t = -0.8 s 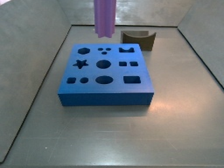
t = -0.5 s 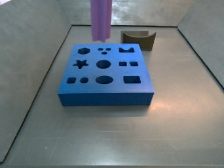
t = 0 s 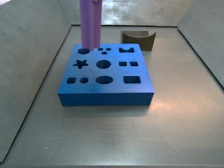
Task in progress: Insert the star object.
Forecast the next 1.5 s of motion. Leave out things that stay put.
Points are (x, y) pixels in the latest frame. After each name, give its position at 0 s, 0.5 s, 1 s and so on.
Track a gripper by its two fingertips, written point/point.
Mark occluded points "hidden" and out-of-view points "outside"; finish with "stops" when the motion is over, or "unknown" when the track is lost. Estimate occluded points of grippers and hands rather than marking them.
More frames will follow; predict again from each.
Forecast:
purple star peg: (91, 16) (74, 32) (78, 39) (82, 46)
robot gripper: outside (76, 24)/(63, 19) (80, 31)/(67, 26) (83, 38)/(72, 33)

